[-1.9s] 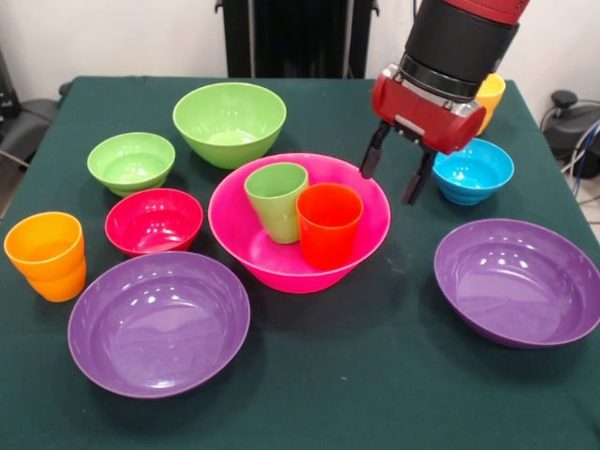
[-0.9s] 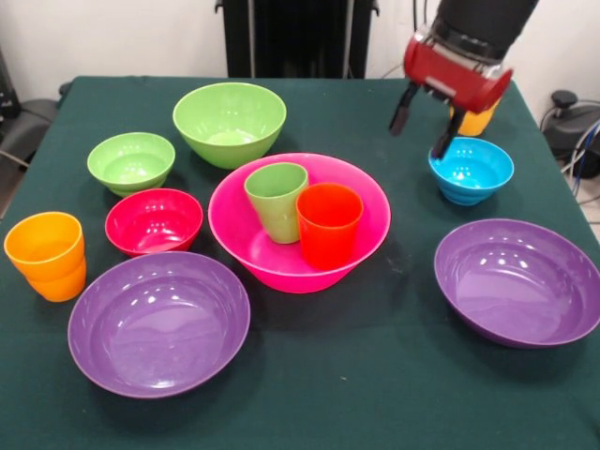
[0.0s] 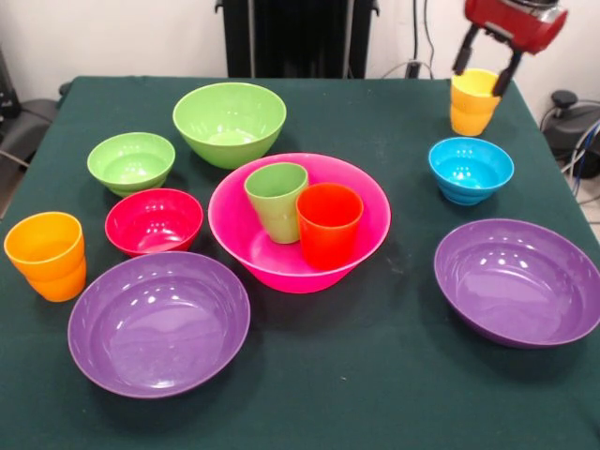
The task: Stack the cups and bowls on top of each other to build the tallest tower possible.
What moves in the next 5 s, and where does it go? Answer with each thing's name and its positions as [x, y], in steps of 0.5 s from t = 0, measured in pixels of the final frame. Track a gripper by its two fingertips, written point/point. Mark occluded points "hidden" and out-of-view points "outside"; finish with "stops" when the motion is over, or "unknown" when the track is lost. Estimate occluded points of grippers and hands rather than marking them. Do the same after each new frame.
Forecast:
gripper: [494, 102]/[465, 85] [548, 91]/[517, 76] [553, 92]/[523, 77] [529, 108]/[501, 92] [506, 111]/[481, 93] [517, 112]/[494, 94] [532, 120]/[508, 102] [533, 119]/[510, 101] [516, 120]/[494, 102] [487, 115]/[468, 96] [485, 115]/[465, 95]

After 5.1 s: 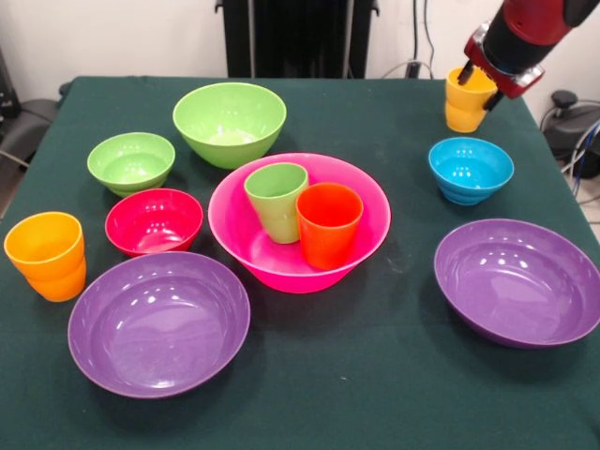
yellow cup: [470, 98] [470, 98] [470, 98] [472, 98] [477, 104] [486, 98] [471, 46] [421, 68] [361, 117] [298, 151] [273, 187]
gripper: [485, 115]/[465, 96] [494, 119]/[474, 100] [501, 132]/[480, 114] [502, 140]/[486, 125] [497, 126]/[497, 126] [508, 112]/[508, 112] [498, 57]/[498, 57] [444, 95]/[444, 95] [386, 137]/[386, 137] [318, 175]/[318, 175] [300, 212]/[300, 212]

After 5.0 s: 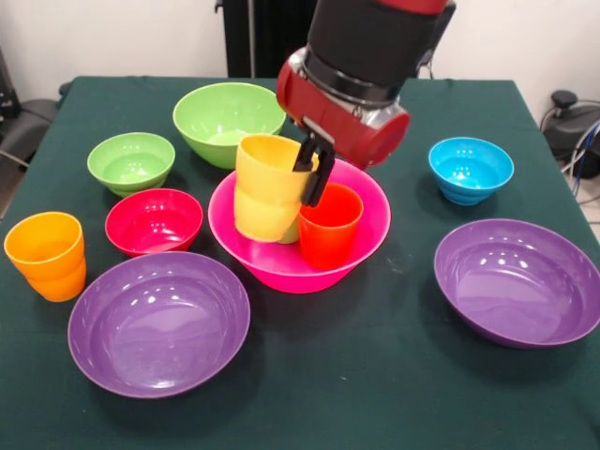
yellow cup: [273, 187] [266, 212] [259, 221] [267, 211] [287, 210] [289, 213] [283, 217] [285, 221] [287, 223] [286, 241] [281, 240]
green cup: [277, 202] [277, 202] [277, 202] [277, 202] [277, 202] [280, 202] [281, 202] stops
red-orange cup: [329, 225] [329, 225] [329, 225] [329, 225] [329, 225] [333, 225] [335, 224] [342, 221] [344, 221] [346, 221] [340, 223]
gripper: [300, 212]/[300, 212] [289, 240]/[289, 240] [281, 247]/[281, 247] [291, 235]/[291, 235] [313, 237]/[313, 237] [313, 240]/[313, 240] [307, 245]/[307, 245] [309, 248]/[309, 248] [311, 249]/[311, 249] [319, 258]/[299, 239] [312, 259]/[286, 235]

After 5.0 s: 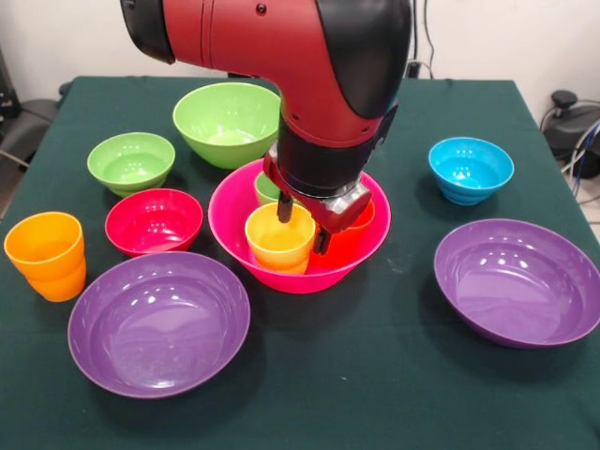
gripper: [312, 259]/[286, 235] [311, 252]/[284, 227] [310, 226]/[279, 200] [312, 250]/[278, 224] [293, 293]/[256, 264] [293, 332]/[250, 303] [302, 361]/[254, 338] [262, 362]/[215, 343] [234, 383]/[188, 363] [214, 400]/[173, 382] [219, 384]/[183, 368]

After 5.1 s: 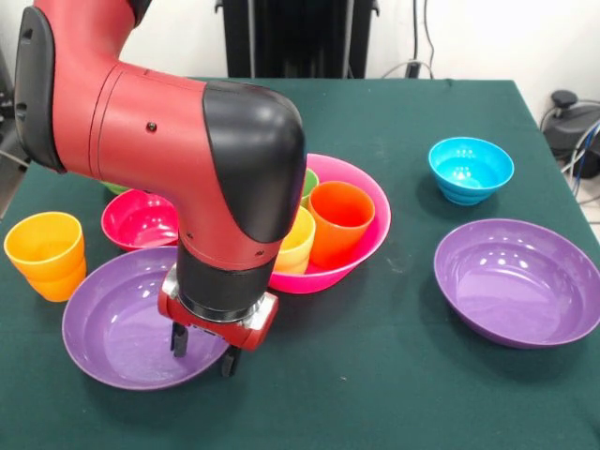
shallow purple bowl: [152, 318] [144, 318] [131, 320] [140, 299] [170, 253] [211, 208] [254, 171] [285, 164] [352, 153] [368, 158] [374, 159]
gripper: [219, 384]/[183, 368] [216, 382]/[188, 372] [194, 380]/[189, 378] [200, 347]/[200, 347] [241, 302]/[241, 302] [302, 246]/[302, 246] [327, 219]/[327, 219] [334, 217]/[334, 217] [409, 208]/[409, 208] [423, 218]/[423, 218] [411, 221]/[411, 221]

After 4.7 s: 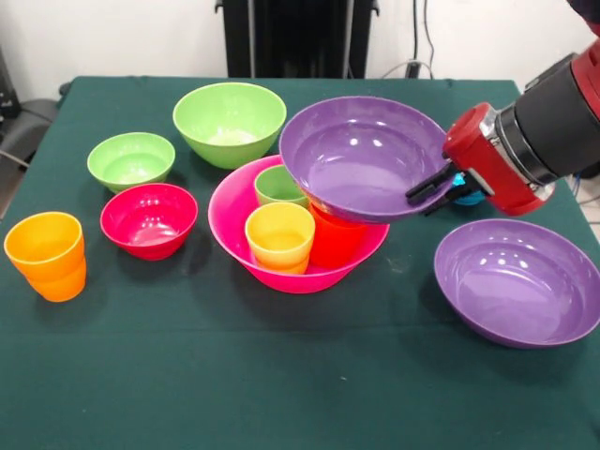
shallow purple bowl: [368, 159] [378, 159] [377, 174] [351, 180] [304, 179] [315, 188] [335, 196] [320, 195] [294, 178] [277, 158] [279, 156]
gripper: [413, 220]/[413, 220] [421, 221]/[421, 221] [422, 238]/[422, 238] [390, 242]/[390, 242] [341, 242]/[341, 242] [363, 250]/[363, 250] [388, 254]/[388, 254] [380, 254]/[380, 254] [346, 239]/[346, 239] [327, 211]/[327, 211] [335, 211]/[335, 211]

